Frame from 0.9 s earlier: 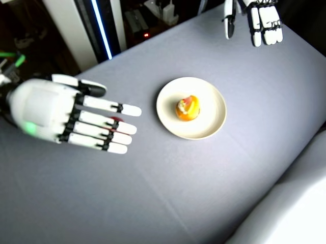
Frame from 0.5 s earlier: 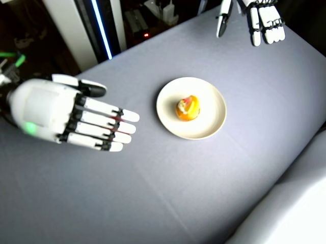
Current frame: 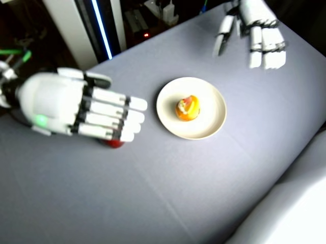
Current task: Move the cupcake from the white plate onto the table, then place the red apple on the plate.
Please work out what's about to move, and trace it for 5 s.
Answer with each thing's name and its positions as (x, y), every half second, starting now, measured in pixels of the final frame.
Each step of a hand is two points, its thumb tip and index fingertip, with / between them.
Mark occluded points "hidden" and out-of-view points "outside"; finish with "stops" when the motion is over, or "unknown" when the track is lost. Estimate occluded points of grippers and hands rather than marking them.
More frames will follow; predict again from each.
orange frosted cupcake: (188, 108) (188, 108) (188, 108) (188, 108) (188, 109) (213, 84) (231, 60) (230, 63) stops
left robot hand: (111, 83)/(147, 106) (107, 84)/(142, 109) (109, 81)/(142, 110) (111, 81)/(143, 110) (111, 82)/(143, 111) (111, 80)/(143, 111) (112, 79)/(143, 111) (103, 89)/(142, 113) (105, 96)/(146, 112) (147, 90)/(176, 100) (189, 84)/(205, 89)
right robot hand: (215, 56)/(254, 67) (198, 72)/(223, 96) (185, 81)/(205, 110) (176, 90)/(191, 121) (182, 101)/(190, 122) (206, 76)/(216, 97) (222, 56)/(236, 71) (213, 52)/(241, 67) (206, 48)/(246, 63) (206, 44)/(247, 55) (205, 40)/(248, 47)

